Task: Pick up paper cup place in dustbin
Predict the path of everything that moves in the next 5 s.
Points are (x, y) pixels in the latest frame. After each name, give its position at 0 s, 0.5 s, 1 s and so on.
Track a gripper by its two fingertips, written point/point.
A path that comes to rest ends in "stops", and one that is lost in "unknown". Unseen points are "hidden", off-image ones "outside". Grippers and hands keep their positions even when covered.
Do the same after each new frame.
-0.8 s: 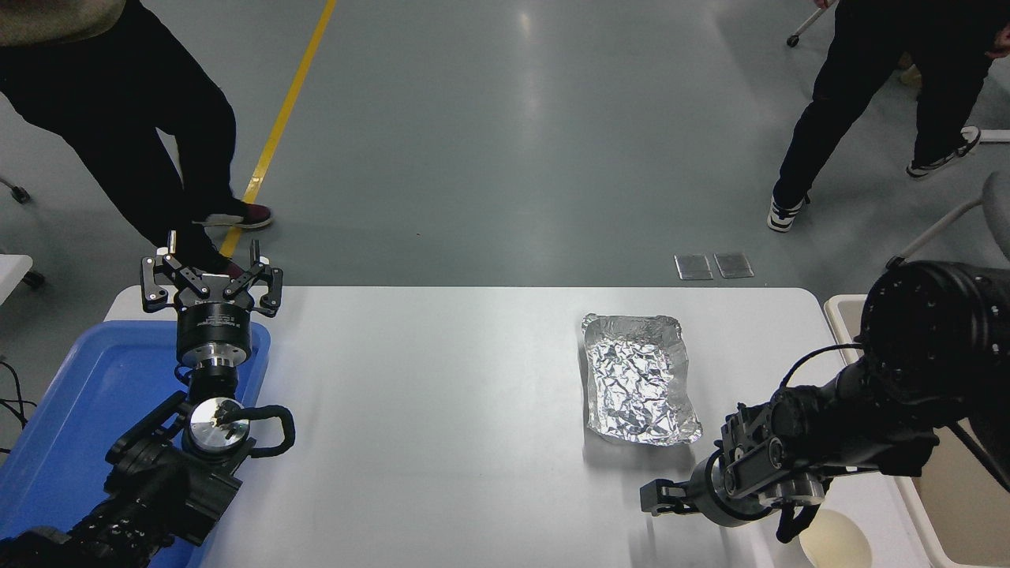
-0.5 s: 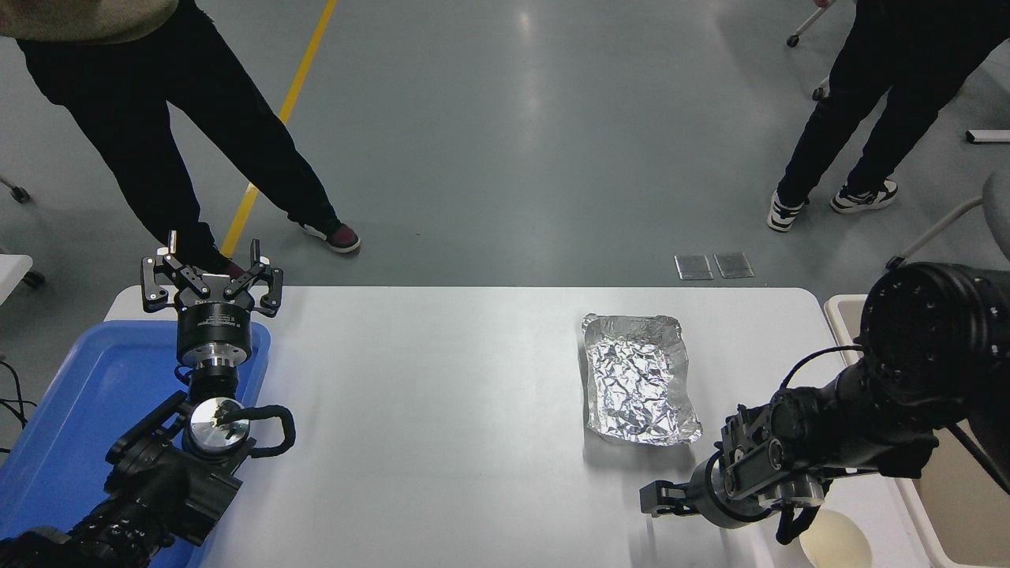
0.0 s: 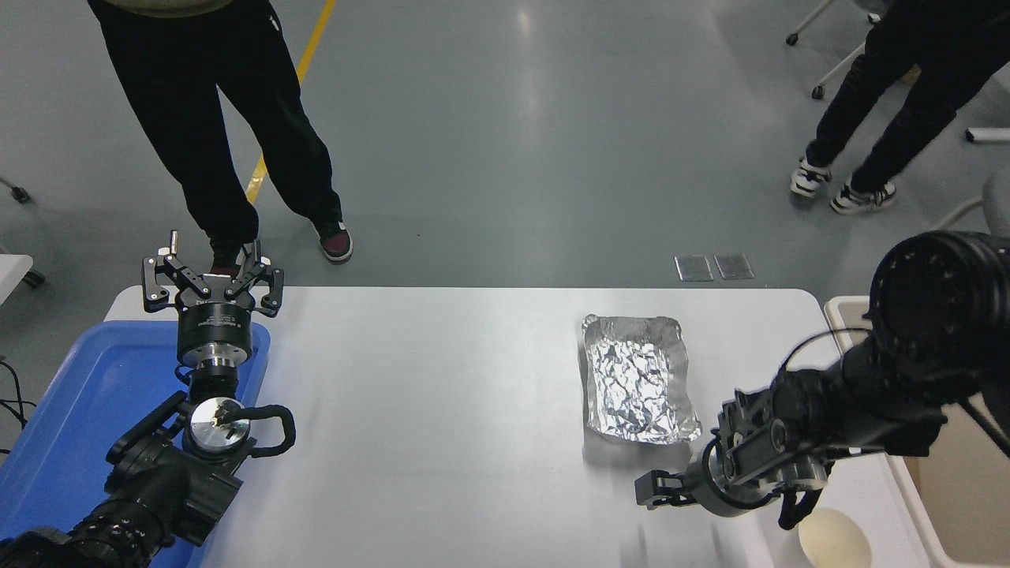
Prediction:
white paper cup: (830, 547) (830, 547) (830, 547) (830, 547) (830, 547) (830, 547) (830, 547) (838, 543) (858, 518) (909, 398) (953, 282)
robot's right gripper: (658, 507)/(725, 508) (665, 407)/(741, 409) (727, 299)/(817, 300) (825, 297)/(920, 285) (877, 409)/(966, 405) (890, 508)/(978, 509) (876, 557)/(961, 561) (891, 556)/(891, 556) (895, 539)/(895, 539) (937, 412)/(937, 412) outside

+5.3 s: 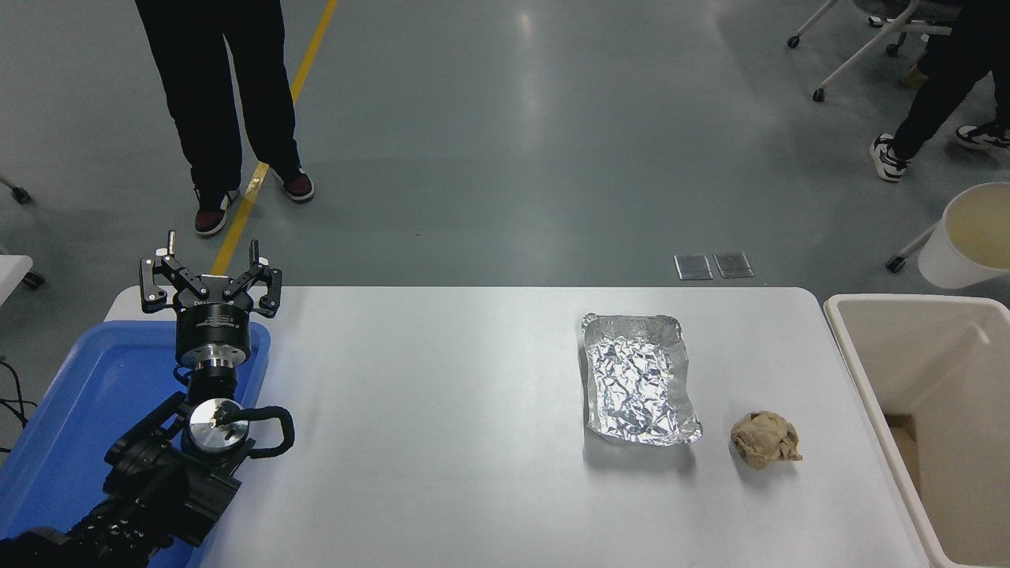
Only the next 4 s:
white paper cup: (977, 235) (1008, 232) (1000, 326) (977, 398) hidden hidden hidden hidden hidden
robot's right gripper: outside outside outside outside (1004, 439)/(1004, 439) (962, 423)/outside (955, 388)/outside (842, 306)/(912, 332) (725, 307)/(799, 318)

